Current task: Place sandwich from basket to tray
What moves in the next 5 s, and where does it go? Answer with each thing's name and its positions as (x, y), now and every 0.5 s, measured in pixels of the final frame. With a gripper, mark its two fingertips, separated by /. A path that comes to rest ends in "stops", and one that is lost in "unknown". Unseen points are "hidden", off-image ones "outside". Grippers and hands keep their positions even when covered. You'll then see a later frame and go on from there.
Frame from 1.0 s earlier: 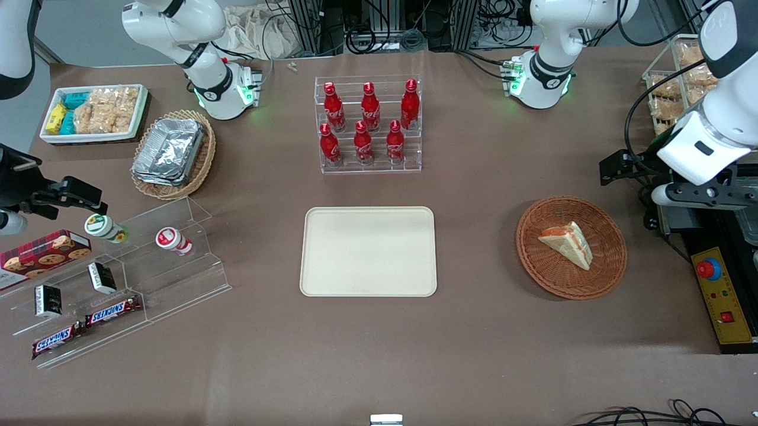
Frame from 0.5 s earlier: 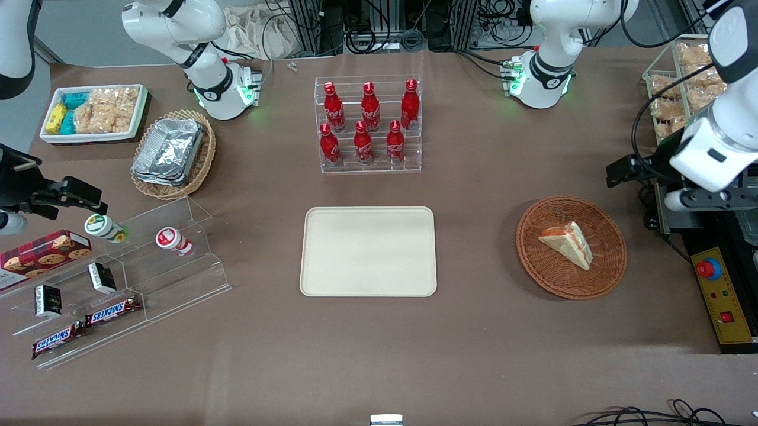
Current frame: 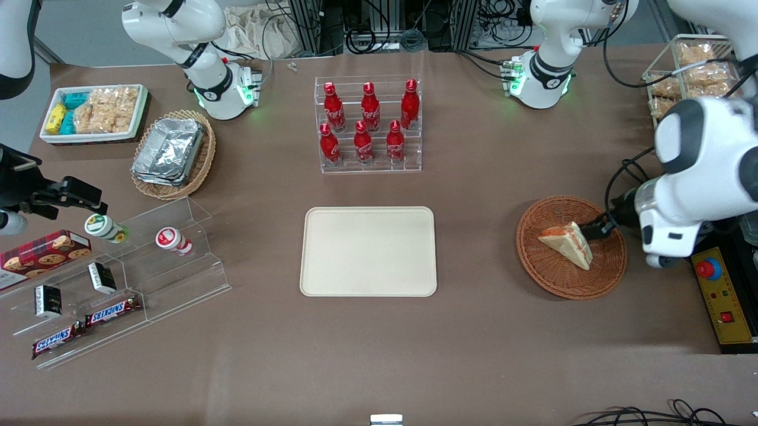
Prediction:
wrapped triangular sandwich: (568, 244) (568, 244) (568, 244) (547, 233) (526, 221) (448, 236) (424, 245) stops
gripper: (586, 233)/(614, 209) (579, 249)/(594, 221) (563, 253)/(573, 231) (568, 245)/(573, 234) (519, 217)/(525, 213) (437, 222)/(444, 221) (418, 235)/(426, 234) (406, 241)/(434, 240) (431, 249)/(466, 240) (511, 229)/(553, 224) (600, 178)/(647, 176)

